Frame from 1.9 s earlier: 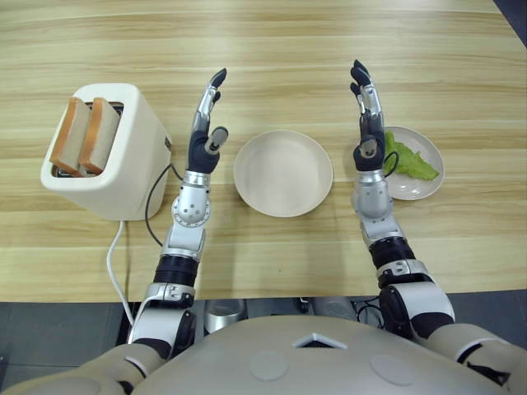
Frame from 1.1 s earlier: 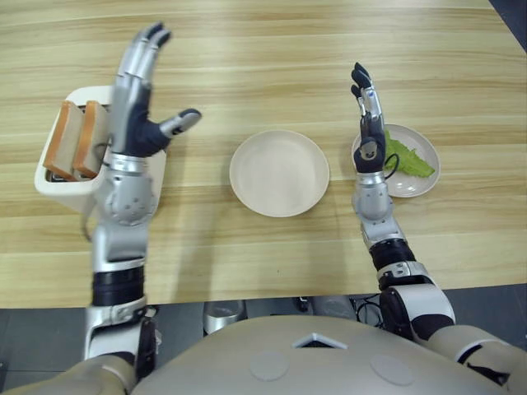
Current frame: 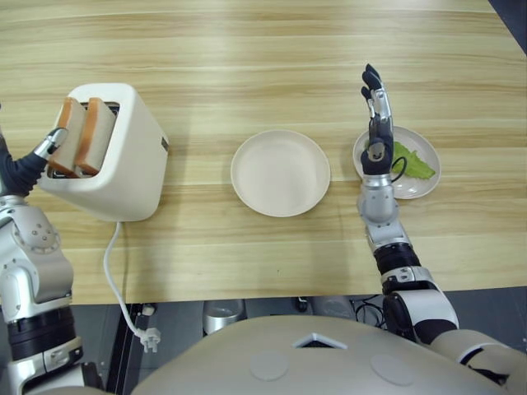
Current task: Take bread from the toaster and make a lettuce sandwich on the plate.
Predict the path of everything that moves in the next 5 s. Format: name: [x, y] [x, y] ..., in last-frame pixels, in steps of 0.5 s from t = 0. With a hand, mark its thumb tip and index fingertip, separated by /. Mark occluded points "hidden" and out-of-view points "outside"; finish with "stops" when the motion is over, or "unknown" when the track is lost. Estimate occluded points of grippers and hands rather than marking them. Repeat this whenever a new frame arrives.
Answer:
bread slice: [68, 138] [68, 138] [63, 136] [63, 128] [27, 75] [157, 63] [276, 131] [293, 164] stops
bread slice: [96, 137] [96, 137] [96, 137] [96, 137] [100, 134] [107, 131] stops
hand on the left: [65, 131]/[0, 105] [79, 139]/[16, 114] [71, 143]/[45, 126] [66, 133]/[45, 118] outside [258, 58]/[255, 30] [278, 113]/[279, 93] [296, 147]/[296, 133] [301, 144]/[298, 127] [305, 142]/[300, 120] [301, 138]/[294, 110]
hand on the right: [376, 151]/[368, 65] [376, 151]/[370, 65] [379, 152]/[373, 67] [375, 152]/[370, 66] [396, 145]/[400, 50] [408, 157]/[427, 82] [401, 175]/[425, 120] [398, 181]/[418, 132] [405, 181]/[420, 146] [419, 177]/[423, 157] [425, 170]/[422, 155]

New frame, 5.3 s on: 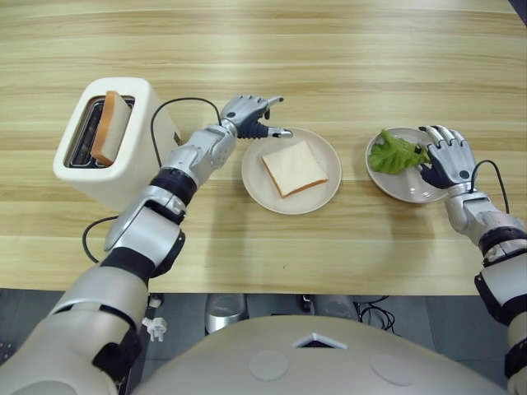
bread slice: [110, 129] [110, 129] [110, 129] [107, 129] [105, 128] [105, 128] [105, 128] [104, 126] [82, 95] [128, 49] [195, 74]
green lettuce leaf: [399, 153] [361, 101] [300, 136] [290, 157] [292, 168] stops
hand on the left: [292, 134]/[283, 99] [270, 96]/[251, 22] [147, 79]/[76, 1] [118, 104]/[54, 45] [123, 126]/[74, 82] [126, 135]/[78, 98] [118, 143]/[77, 118] [108, 139]/[86, 126] [71, 82]/[46, 66] [125, 29]/[103, 9] [188, 57]/[173, 35]
hand on the right: [422, 165]/[417, 149] [379, 126]/[381, 105] [319, 141]/[310, 122] [309, 157]/[298, 137] [307, 167]/[299, 135] [305, 161]/[303, 112] [312, 149]/[313, 97] [311, 151]/[312, 99] [302, 164]/[301, 117] [299, 176]/[296, 130] [297, 186]/[289, 152]

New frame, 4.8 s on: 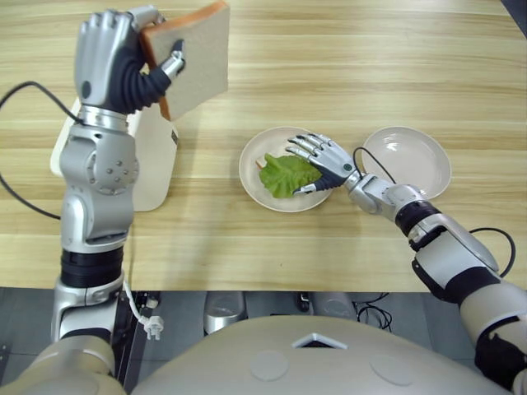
bread slice: [186, 60] [207, 95] [210, 100] [222, 107] [261, 121] [296, 139] [292, 152] [290, 160] [290, 165] stops
green lettuce leaf: [291, 174] [287, 165] [288, 164] [290, 163] [291, 163] [292, 163] [293, 163] [292, 164] [289, 166] stops
hand on the left: [179, 43]/[163, 19] [202, 79]/[189, 60] [205, 84]/[193, 66] [216, 91]/[205, 73] [252, 106]/[240, 92] [282, 124]/[270, 117] [278, 138]/[267, 130] [278, 143]/[266, 139] [280, 144]/[266, 143] [283, 109]/[244, 65] [288, 91]/[240, 0]
hand on the right: [294, 193]/[286, 149] [301, 175]/[295, 156] [297, 181]/[291, 146] [302, 173]/[299, 125] [333, 141]/[345, 79] [352, 131]/[375, 60] [325, 157]/[334, 95] [307, 182]/[304, 129] [295, 204]/[282, 162] [293, 211]/[278, 171] [295, 212]/[280, 172]

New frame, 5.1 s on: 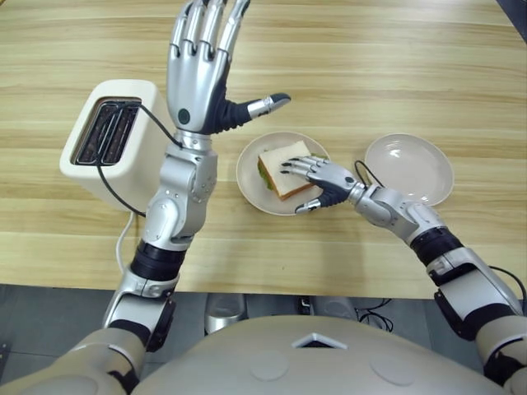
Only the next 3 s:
bread slice: [289, 174] [296, 173] [295, 171] [288, 154] [289, 129] [295, 121] [299, 119]
bread slice: [290, 169] [297, 169] [295, 166] [287, 149] [289, 123] [295, 116] [299, 114]
green lettuce leaf: [290, 168] [296, 168] [293, 166] [287, 149] [290, 125] [296, 118] [300, 116]
round beige plate: [284, 173] [290, 174] [288, 171] [281, 154] [284, 128] [290, 120] [294, 117]
hand on the left: [290, 98]/[248, 0] [248, 110]/[256, 87] [261, 219]/[270, 207] [268, 203]/[271, 194] [262, 167]/[266, 159] [240, 146]/[251, 123] [185, 116]/[211, 62]
hand on the right: [296, 211]/[281, 171] [343, 153]/[338, 151] [316, 236]/[309, 226] [309, 211]/[301, 199] [312, 179]/[306, 168] [332, 161]/[318, 130] [368, 143]/[334, 72]

